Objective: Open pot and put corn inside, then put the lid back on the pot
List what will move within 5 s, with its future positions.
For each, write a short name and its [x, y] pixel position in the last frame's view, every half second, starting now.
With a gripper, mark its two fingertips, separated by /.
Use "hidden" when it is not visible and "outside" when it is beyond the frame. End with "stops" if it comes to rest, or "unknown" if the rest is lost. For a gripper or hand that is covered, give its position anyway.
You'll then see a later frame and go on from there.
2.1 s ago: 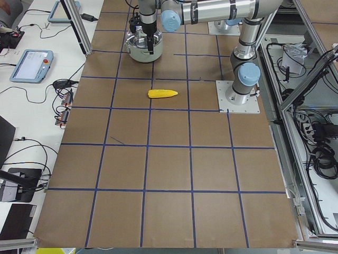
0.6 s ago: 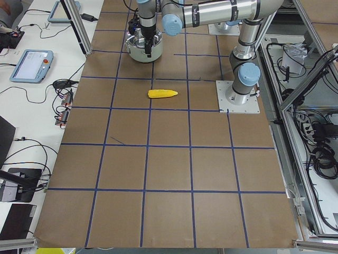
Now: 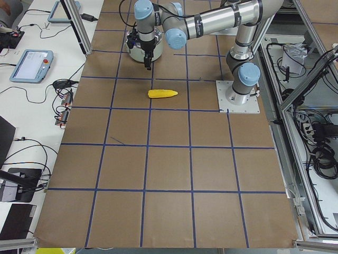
yellow corn cob: [162, 94] [162, 94] [162, 94] [162, 94] [162, 94] [162, 94] [162, 94] [162, 94] [162, 94] [159, 85] [155, 75]
glass pot lid: [144, 36] [144, 36] [144, 36] [144, 36] [144, 36] [144, 36] [143, 31] [142, 22] [140, 12] hidden hidden
robot's left gripper: [150, 70]/[152, 59] [151, 85]/[153, 74] [152, 98]/[154, 86] [153, 96]/[152, 85] [151, 90]/[150, 80] [150, 94]/[150, 84] [153, 98]/[152, 87] [155, 99]/[154, 88] [156, 99]/[155, 89] [154, 95]/[154, 90] [148, 75]/[147, 73]
robot's right gripper: outside outside [147, 14]/[147, 6] [145, 26]/[144, 17] [145, 32]/[145, 23] [146, 35]/[146, 28] [145, 34]/[145, 29] [144, 29]/[145, 24] [142, 10]/[142, 6] outside outside

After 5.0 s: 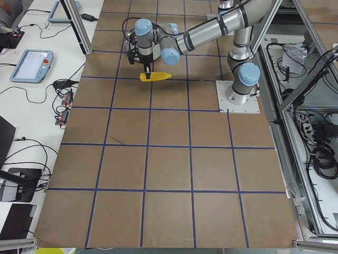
yellow corn cob: [155, 76] [153, 57] [151, 39] [149, 30] [147, 32] [145, 40] [144, 43] stops
robot's left gripper: [148, 78]/[148, 76] [142, 43]/[142, 41] [143, 30]/[143, 29] [143, 33]/[143, 31] [141, 34]/[141, 32] [140, 36]/[140, 30] [134, 41]/[134, 31] [133, 51]/[134, 40] [140, 55]/[140, 44] [146, 55]/[145, 44] [153, 55]/[153, 43]
robot's right gripper: outside outside outside outside outside outside outside outside outside [145, 18]/[145, 13] [145, 28]/[145, 23]

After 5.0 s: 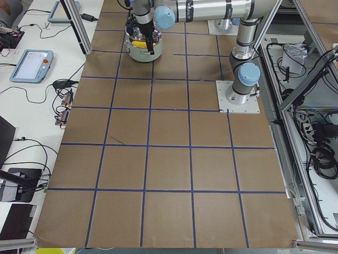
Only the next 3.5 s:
robot's left gripper: [153, 55]/[152, 43] [160, 54]/[159, 43] [160, 55]/[159, 44] [156, 51]/[155, 39] [155, 50]/[155, 38] [156, 51]/[155, 40] [156, 50]/[156, 38] [161, 48]/[160, 36]
robot's right gripper: [145, 28]/[145, 23] [145, 30]/[145, 25] [144, 32]/[145, 27] [145, 33]/[145, 28] [145, 33]/[145, 27] [143, 27]/[143, 19] outside outside

